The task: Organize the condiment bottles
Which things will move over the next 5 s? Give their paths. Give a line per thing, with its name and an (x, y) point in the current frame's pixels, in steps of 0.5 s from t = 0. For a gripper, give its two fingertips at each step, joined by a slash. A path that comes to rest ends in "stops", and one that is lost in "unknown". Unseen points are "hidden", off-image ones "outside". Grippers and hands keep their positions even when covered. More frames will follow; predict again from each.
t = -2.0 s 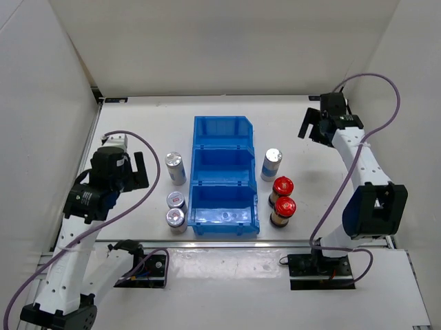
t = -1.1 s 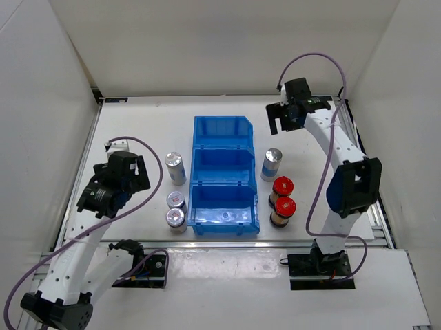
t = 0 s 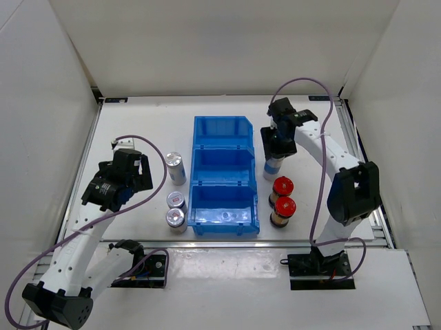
tall silver-capped shaker: (274, 164) (251, 152) (244, 167) stops
tall silver-capped shaker: (176, 168) (176, 168) (176, 168) (176, 168) (176, 168) (176, 168) (174, 158) (177, 147) (209, 145) (205, 167) (205, 168)
robot's left gripper: (117, 184)/(144, 180) (117, 184)/(144, 180) (117, 184)/(144, 180) (117, 183)/(144, 180) (152, 157)/(175, 155) (164, 161)/(185, 160) (168, 159)/(184, 158) (166, 131)/(183, 130) (198, 136)/(215, 136) (198, 159)/(214, 160) (196, 161)/(216, 163)
robot's right gripper: (267, 159)/(282, 157) (243, 151)/(258, 145) (237, 165)/(251, 159) (235, 160)/(256, 150) (245, 146)/(269, 138) (254, 148)/(278, 141) (255, 152)/(278, 145) (261, 157)/(286, 150) (272, 163)/(297, 160) (272, 178)/(297, 175) (271, 188)/(294, 186)

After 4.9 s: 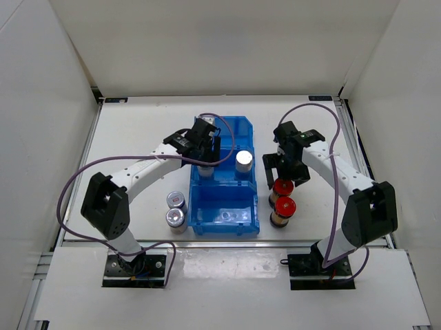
red-lidded sauce jar: (280, 192) (283, 189) (269, 132) (242, 126) (241, 133) stops
robot's left gripper: (197, 161)/(216, 163) (189, 143)/(213, 146) (151, 123)/(178, 122) (135, 133)/(162, 132) (133, 142)/(159, 141) (131, 151)/(157, 150) (129, 167)/(155, 165) (130, 172)/(156, 169) (129, 172)/(155, 170) stops
robot's right gripper: (271, 188)/(295, 185) (275, 185)/(294, 184) (263, 126)/(281, 124) (234, 121)/(250, 119) (234, 135)/(250, 132) (239, 113)/(263, 110) (268, 183)/(294, 185) (271, 203)/(292, 206) (284, 193)/(287, 193) (272, 193)/(298, 196) (272, 208)/(294, 212)

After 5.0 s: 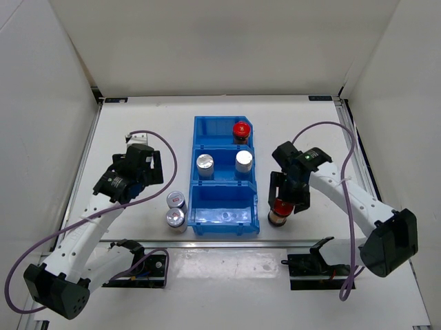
red-lidded sauce jar: (280, 211) (281, 196) (259, 129) (216, 133) (211, 129) (220, 135) stops
small silver-lidded jar: (177, 204) (177, 204) (177, 204) (177, 204) (177, 204) (177, 204) (177, 204) (177, 204) (177, 204) (177, 204) (166, 169)
robot's left gripper: (129, 175)/(155, 173) (129, 175)/(155, 173) (129, 176)/(155, 174) (130, 176)/(155, 174) (128, 176)/(154, 175) (129, 173)/(154, 172) (130, 173)/(156, 172) (147, 181)/(171, 178) (159, 192)/(182, 189) (166, 205)/(186, 201) (157, 181)/(176, 177)
robot's right gripper: (272, 208)/(294, 212) (273, 187)/(293, 190) (252, 116)/(272, 114) (205, 127)/(221, 121) (202, 120)/(218, 113) (213, 134)/(228, 128) (208, 135)/(227, 128) (219, 98)/(245, 90) (244, 99)/(270, 95) (247, 101)/(272, 101) (259, 76)/(287, 74)

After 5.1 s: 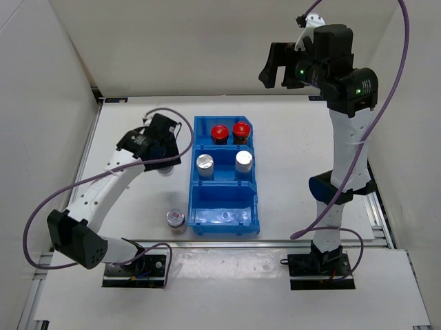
small silver-lidded jar: (164, 164) (199, 174) (225, 196) (235, 205) stops
small silver-lidded jar: (176, 221) (176, 221) (176, 221) (176, 221) (176, 221) (176, 221) (176, 221) (175, 215) (180, 188) (205, 207) (210, 202)
robot's left gripper: (156, 167)/(175, 163) (192, 174)/(212, 176) (223, 195)/(240, 200) (228, 201)/(244, 207) (235, 171)/(261, 179) (162, 219)/(186, 210) (163, 224)/(184, 210) (163, 222)/(179, 212) (168, 183)/(186, 173) (195, 202)/(213, 201) (200, 196)/(224, 196)
robot's right gripper: (261, 76)/(289, 74) (275, 84)/(304, 83) (284, 111)/(313, 109) (282, 113)/(311, 112) (280, 113)/(308, 112) (277, 118)/(305, 117) (274, 120)/(300, 119) (273, 124)/(299, 122) (273, 126)/(299, 124) (276, 126)/(302, 124) (276, 128)/(303, 126)

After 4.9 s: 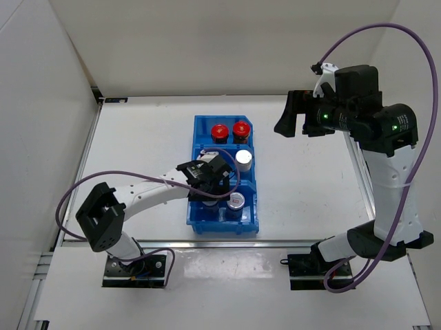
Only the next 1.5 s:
robot's left gripper: (200, 198)/(224, 198) (173, 156)/(201, 154) (130, 172)/(155, 169) (123, 169)/(145, 162)
robot's right gripper: (276, 128)/(303, 126) (278, 135)/(305, 134) (280, 140)/(307, 139) (291, 148)/(318, 145)

